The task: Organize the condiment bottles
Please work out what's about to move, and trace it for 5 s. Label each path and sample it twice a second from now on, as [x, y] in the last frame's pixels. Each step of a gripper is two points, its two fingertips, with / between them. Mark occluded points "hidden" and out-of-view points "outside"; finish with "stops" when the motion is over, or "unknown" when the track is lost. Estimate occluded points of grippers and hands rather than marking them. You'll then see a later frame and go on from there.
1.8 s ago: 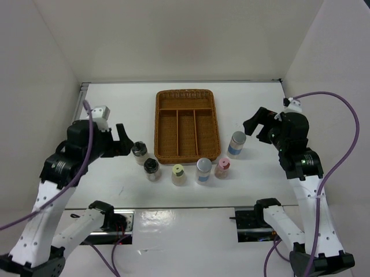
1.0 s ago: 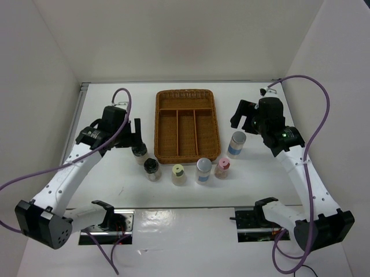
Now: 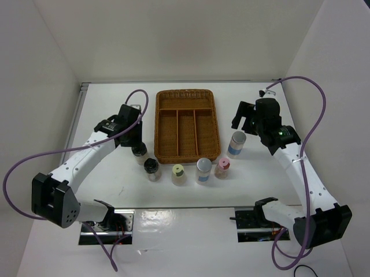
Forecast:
black-capped bottle of white powder: [140, 153] [140, 153] [138, 147] [137, 131] [149, 118] [161, 116] [165, 117] [168, 116] stops
robot's left gripper: [133, 144]/[140, 144] [135, 144]/[139, 144] [135, 144]/[138, 144] [132, 121]/[135, 121] [145, 105]/[148, 105] [160, 104]/[163, 104] [164, 106]/[167, 107] [167, 106]/[170, 106] [160, 105]/[176, 107] [138, 116]/[159, 118] [132, 156]/[152, 159]

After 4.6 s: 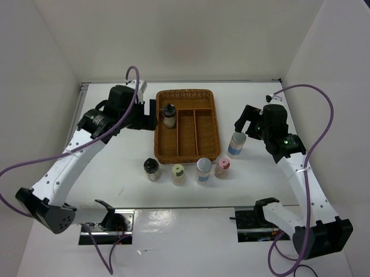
black-capped bottle of brown spice: [152, 170] [152, 170] [152, 170] [152, 170] [152, 170] [151, 170] [155, 146] [164, 133] [164, 129] stops
robot's left gripper: [137, 120]/[158, 123] [133, 157]/[152, 159] [142, 161]/[159, 164] [144, 160]/[157, 162] [148, 162]/[154, 163] [146, 162]/[152, 163] [146, 136]/[152, 137] [159, 125]/[165, 126] [160, 120]/[166, 121] [163, 122]/[168, 123] [161, 120]/[174, 122]
robot's right gripper: [236, 123]/[256, 130] [235, 127]/[254, 134] [235, 127]/[254, 134] [235, 127]/[254, 134] [235, 127]/[254, 134] [235, 127]/[254, 134] [235, 127]/[254, 133] [235, 124]/[254, 130] [234, 125]/[254, 130] [233, 129]/[253, 134] [232, 131]/[252, 136]

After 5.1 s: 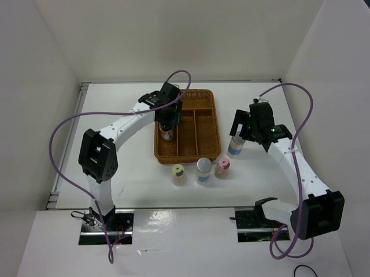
silver-capped bottle with blue label: [236, 144] [236, 144] [236, 144] [237, 145] [240, 143] [231, 115] [203, 107] [190, 108] [187, 112] stops
robot's left gripper: [160, 120]/[175, 123] [149, 113]/[170, 115] [139, 122]/[160, 124] [136, 124]/[156, 124] [134, 125]/[154, 125] [122, 138]/[141, 134] [122, 135]/[140, 131] stops
robot's right gripper: [232, 131]/[251, 136] [231, 133]/[250, 138] [231, 136]/[248, 140] [232, 138]/[245, 141] [236, 135]/[250, 138] [230, 109]/[245, 112] [197, 99]/[210, 100] [184, 101]/[197, 101] [181, 106]/[194, 105] [179, 106]/[195, 106] [184, 116]/[204, 115]

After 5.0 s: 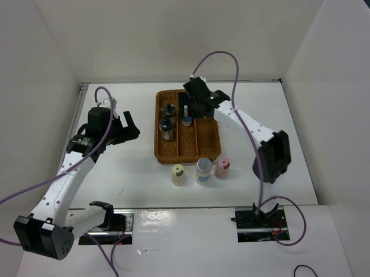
silver-capped bottle with blue label: [203, 171] [203, 171] [203, 171] [203, 171] [204, 169] [199, 137] [190, 121] [188, 122] stops
robot's right gripper: [183, 115]/[203, 114] [193, 143]/[214, 142] [191, 161]/[212, 159] [195, 167]/[214, 166] [197, 166]/[212, 165] [189, 122]/[205, 122] [183, 116]/[198, 115] [180, 115]/[194, 113] [180, 121]/[193, 119] [180, 124]/[200, 122] [173, 162]/[193, 157]

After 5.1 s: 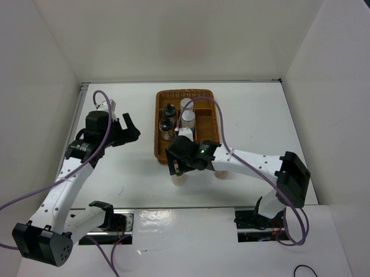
yellow-capped bottle: [179, 175] [179, 175] [180, 174] [183, 169] [211, 137] [210, 111] [204, 112] [205, 115] stops
robot's right gripper: [172, 169]/[192, 163] [171, 172]/[190, 166] [175, 172]/[187, 168] [177, 173]/[188, 170] [219, 123]/[231, 126] [205, 100]/[216, 102] [201, 106]/[212, 107] [202, 110]/[212, 111] [202, 109]/[221, 111] [215, 134]/[235, 138] [208, 162]/[229, 167]

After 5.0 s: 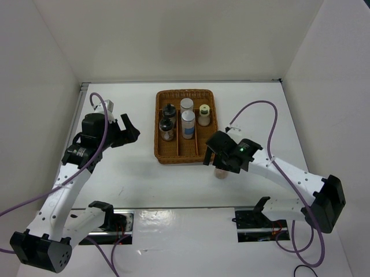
pink-capped bottle: [222, 168] [222, 168] [222, 168] [217, 170] [210, 149] [209, 132] [207, 126] stops
robot's right gripper: [208, 162]/[229, 167] [216, 159]/[235, 168] [218, 160]/[231, 166] [216, 163]/[227, 167] [209, 141]/[220, 145] [210, 122]/[222, 125] [206, 120]/[216, 122] [203, 121]/[216, 123] [205, 113]/[225, 117] [224, 112]/[245, 117] [229, 126]/[250, 131]

